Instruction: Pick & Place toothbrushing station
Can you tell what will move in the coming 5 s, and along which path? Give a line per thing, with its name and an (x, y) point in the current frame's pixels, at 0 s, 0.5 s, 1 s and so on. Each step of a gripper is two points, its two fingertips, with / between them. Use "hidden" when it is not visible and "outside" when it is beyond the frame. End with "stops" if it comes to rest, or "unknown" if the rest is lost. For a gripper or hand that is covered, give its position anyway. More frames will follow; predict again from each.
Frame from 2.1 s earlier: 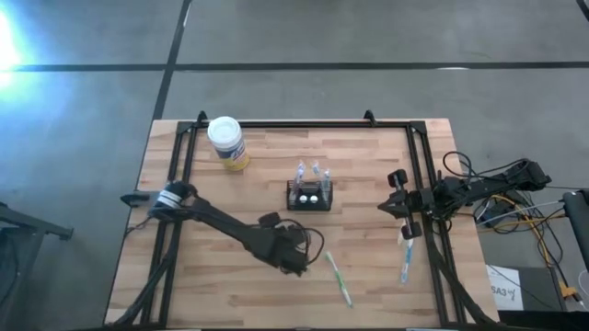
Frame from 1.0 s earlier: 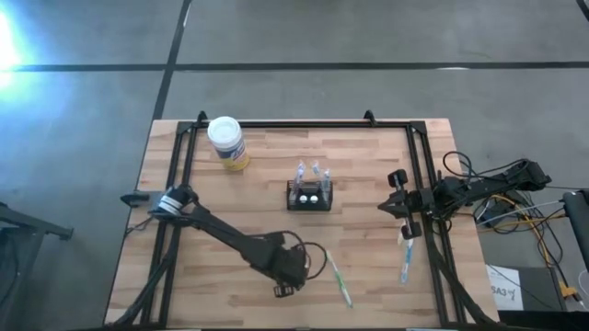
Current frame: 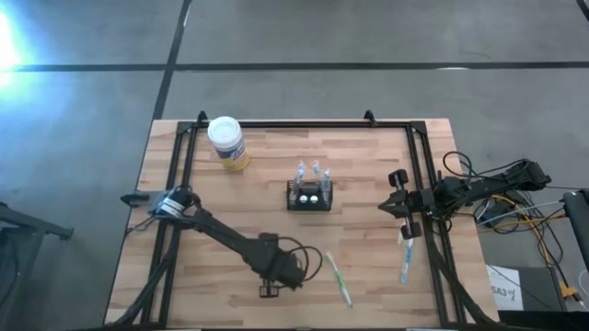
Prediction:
robot's left gripper: (272, 269)/(272, 269) (257, 268)/(257, 269) (241, 252)/(241, 252) (258, 237)/(258, 237) (274, 235)/(274, 236) (269, 238)/(269, 238) (262, 243)/(262, 243) (267, 239)/(271, 247) (270, 243)/(277, 255) stops

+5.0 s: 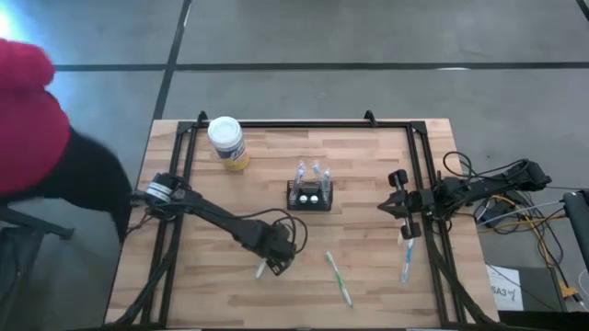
green and white toothbrush: (271, 254) (271, 254) (278, 255) (288, 255) (284, 246) (269, 231) (250, 220) (233, 209) (225, 204) stops
robot's left gripper: (269, 246)/(277, 257) (273, 248)/(276, 253) (287, 254)/(287, 255) (296, 255)/(296, 255) (295, 245)/(295, 245) (266, 223)/(266, 224) (241, 213)/(241, 213) (232, 208)/(232, 208) (223, 201)/(223, 201) (224, 208)/(224, 208) (225, 208)/(225, 208)

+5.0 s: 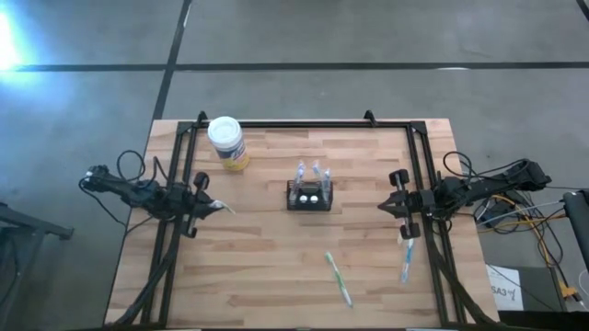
green and white toothbrush: (222, 206) (221, 194) (230, 184) (276, 180) (294, 188) (293, 190) (292, 192) (293, 192) (296, 193) stops
robot's left gripper: (225, 208)/(225, 208) (216, 198)/(216, 198) (240, 185)/(240, 185) (277, 175)/(277, 175) (293, 179)/(293, 179) (289, 183)/(289, 183) (291, 187)/(291, 187) (293, 189)/(293, 189) (295, 188)/(295, 188) (298, 191)/(298, 191) (298, 192)/(298, 192)

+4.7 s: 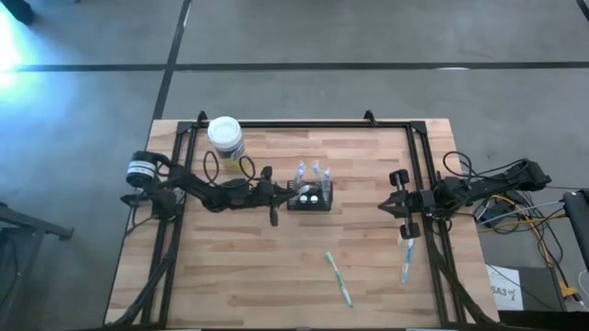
robot's left gripper: (298, 191)/(298, 191) (298, 193)/(298, 193) (297, 191)/(298, 195) (295, 185)/(298, 195) (271, 185)/(271, 192) (240, 186)/(240, 187) (228, 192)/(228, 192) (229, 198)/(229, 198) (234, 207)/(234, 207) stops
robot's right gripper: (379, 207)/(379, 207) (379, 207)/(379, 207) (378, 207)/(378, 207) (378, 207)/(378, 207) (378, 207)/(378, 207) (378, 207)/(378, 207) (378, 207)/(378, 207) (375, 201)/(375, 201) (375, 201)/(375, 201) (375, 201)/(375, 201) (374, 184)/(374, 184)

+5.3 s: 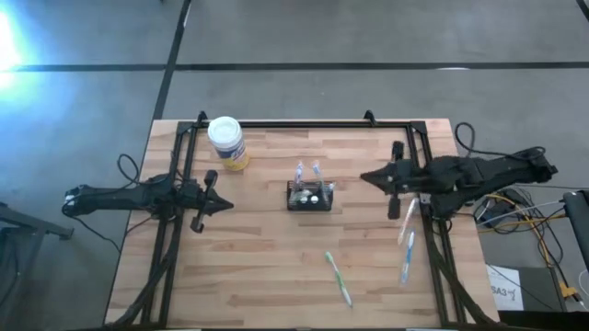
green and white toothbrush: (340, 279) (340, 279) (340, 279) (340, 279) (340, 279) (339, 279) (337, 277) hidden (331, 264) (357, 247) (369, 240)
robot's right gripper: (360, 178)/(360, 177) (341, 217)/(341, 217) (337, 261)/(341, 252) (338, 276)/(346, 264) (333, 282)/(340, 269) (335, 281)/(342, 270) (335, 279)/(337, 276) (327, 278)/(327, 277) (331, 267)/(330, 266) (356, 251)/(356, 250) (366, 242)/(366, 241)

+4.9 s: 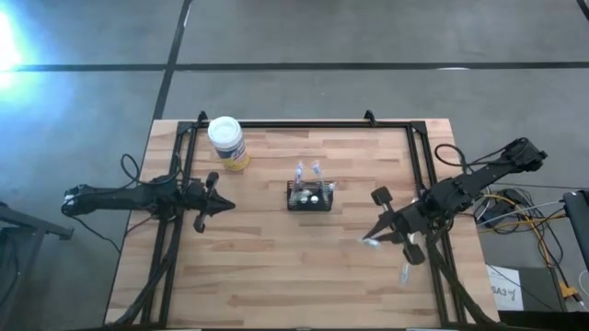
green and white toothbrush: (368, 242) (375, 226) (382, 210) (387, 202) (383, 205) (368, 204) (353, 204) (329, 200) (294, 193) (294, 188) (292, 186)
robot's left gripper: (235, 207)/(235, 208) (236, 205)/(236, 206) (236, 205)/(236, 206) (236, 205)/(236, 206) (236, 205)/(236, 206) (237, 200)/(236, 200) (235, 188)/(235, 188) (231, 180)/(231, 181) (256, 180)/(256, 181) (279, 176)/(277, 192) (290, 174)/(287, 194)
robot's right gripper: (366, 242)/(365, 241) (365, 217)/(365, 216) (385, 200)/(385, 199) (384, 204)/(384, 203) (386, 205)/(386, 205) (385, 200)/(385, 200) (363, 198)/(363, 197) (326, 200)/(326, 199) (293, 191)/(293, 190) (291, 186)/(291, 185) (288, 182)/(288, 181)

